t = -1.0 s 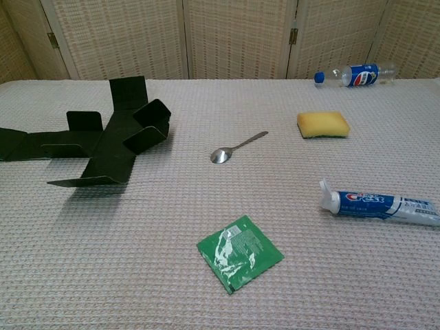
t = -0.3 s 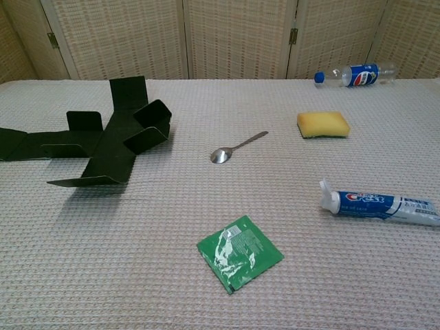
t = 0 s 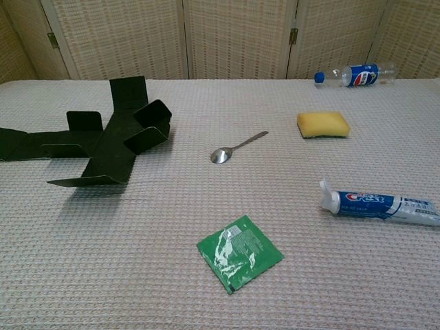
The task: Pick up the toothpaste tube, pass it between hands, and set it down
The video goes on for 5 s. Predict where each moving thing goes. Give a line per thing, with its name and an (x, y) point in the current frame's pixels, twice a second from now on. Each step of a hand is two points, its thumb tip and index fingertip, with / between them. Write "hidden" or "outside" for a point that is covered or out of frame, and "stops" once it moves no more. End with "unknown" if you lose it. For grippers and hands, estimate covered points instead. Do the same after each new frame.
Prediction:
blue and white Crest toothpaste tube: (380, 206) (380, 206) (380, 206) (379, 205) (366, 204) (331, 186) (287, 165) (255, 158) (238, 155) (232, 150) (226, 143)
left robot hand: outside outside outside outside outside (0, 141)/(29, 92) (36, 142)/(79, 105) (88, 150)/(145, 125) (110, 166)/(168, 142) (104, 175)/(160, 152) (88, 180)/(134, 111)
right robot hand: outside (439, 189)/(409, 147) (390, 226)/(368, 181) (375, 217)/(360, 188) (354, 211)/(344, 188) (319, 193)/(306, 172) (279, 172)/(261, 156) (247, 166)/(229, 151) (231, 162)/(213, 147) (225, 157)/(207, 140) (221, 148)/(208, 127)

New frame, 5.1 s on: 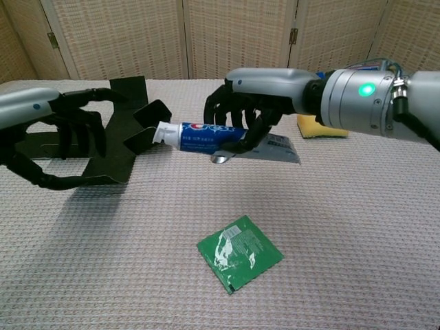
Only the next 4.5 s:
blue and white Crest toothpaste tube: (225, 142) (195, 155) (154, 156) (130, 154) (123, 159) (127, 161) (148, 155) (250, 175) (272, 186) (267, 190)
left robot hand: (84, 180)/(127, 100) (40, 127)/(95, 34) (1, 117)/(115, 26) (8, 126)/(141, 38) (25, 129)/(153, 47) (26, 125)/(152, 41) (0, 118)/(129, 32) (0, 113)/(63, 41) (2, 108)/(15, 54) outside
right robot hand: (221, 146)/(208, 124) (192, 159)/(183, 134) (152, 162)/(147, 132) (128, 159)/(126, 127) (118, 162)/(120, 131) (118, 160)/(119, 128) (138, 153)/(135, 121) (236, 177)/(225, 155) (272, 179)/(241, 156) (344, 113)/(300, 85)

